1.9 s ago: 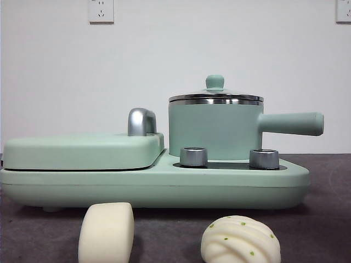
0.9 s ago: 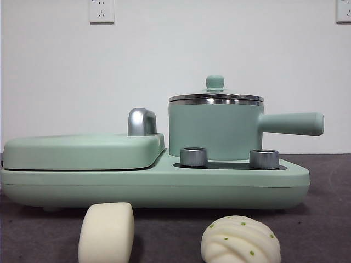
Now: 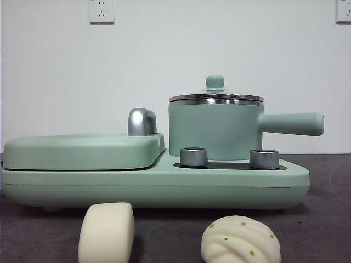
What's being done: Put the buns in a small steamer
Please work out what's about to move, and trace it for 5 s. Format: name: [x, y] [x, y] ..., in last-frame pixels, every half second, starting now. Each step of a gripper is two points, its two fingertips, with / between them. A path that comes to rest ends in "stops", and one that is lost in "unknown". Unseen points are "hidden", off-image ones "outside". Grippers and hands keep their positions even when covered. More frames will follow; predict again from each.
glass lid with green knob: [216, 93] [216, 93] [216, 93] [216, 93] [216, 93] [216, 93] [216, 93] [216, 89] [205, 65] [172, 39] [136, 37]
left gripper: outside outside [59, 8]/[82, 0] [127, 28]/[153, 0] [173, 54]/[203, 29] [194, 77]/[226, 62] [203, 86]/[227, 78] [207, 82]/[224, 78] [195, 54]/[213, 51] [162, 25]/[182, 24] [127, 23]/[146, 23]
right gripper: outside outside outside outside outside outside outside outside outside [211, 0]/[265, 44] [136, 95]/[210, 121]

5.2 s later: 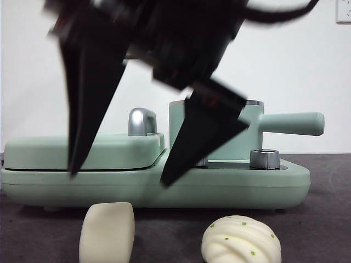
glass lid with green knob: [122, 41] [114, 43] [108, 43] stops
plain white bun: [106, 236] [114, 230] [155, 90] [197, 63] [203, 105] hidden hidden hidden hidden hidden hidden
twisted bun with green flecks: [241, 244] [241, 244] [241, 244] [241, 244] [241, 244] [241, 244] [241, 244] [241, 244] [241, 244] [240, 226] [232, 132]
left gripper: [114, 27]/[132, 27] [107, 28]/[124, 30] [101, 29]/[118, 30] stops
right gripper: [72, 175]/[164, 185] [93, 237]/[136, 230] [141, 90]/[173, 86] [188, 63]/[209, 61] [194, 113]/[217, 112] [188, 105]/[224, 109] [205, 57]/[247, 72] [244, 16]/[291, 46] [220, 237]/[279, 218] [207, 242]/[261, 223] [212, 143]/[249, 127]

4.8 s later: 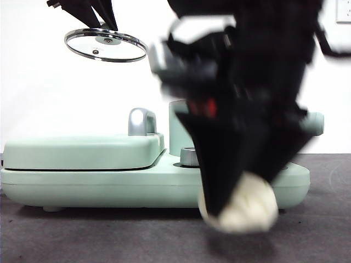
glass lid with green knob: [106, 44] [106, 44] [106, 44] [106, 44] [106, 44] [114, 43] [166, 32] [208, 21] [220, 64] [215, 84] [217, 90]
twisted bun with green flecks: [238, 202] [225, 50] hidden hidden hidden hidden hidden hidden hidden hidden hidden
left gripper: [99, 29]/[116, 31] [99, 29]/[116, 31] [99, 29]/[116, 31] [99, 29]/[116, 31] [99, 29]/[116, 31] [107, 28]/[124, 30] [155, 16]/[175, 16] [197, 7]/[219, 5] [210, 50]/[230, 49] [206, 72]/[225, 71] [208, 82]/[225, 79]
right gripper: [213, 216]/[257, 193] [210, 58]/[241, 50] [224, 112]/[244, 110] [223, 124]/[246, 121] [217, 102]/[252, 102] [241, 36]/[279, 40] outside outside outside outside outside

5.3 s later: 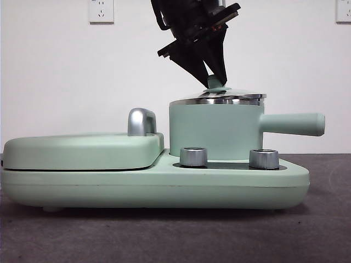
left gripper: [208, 88]/[225, 84] [208, 88]/[225, 84] [179, 52]/[214, 40] outside outside outside outside outside outside outside outside

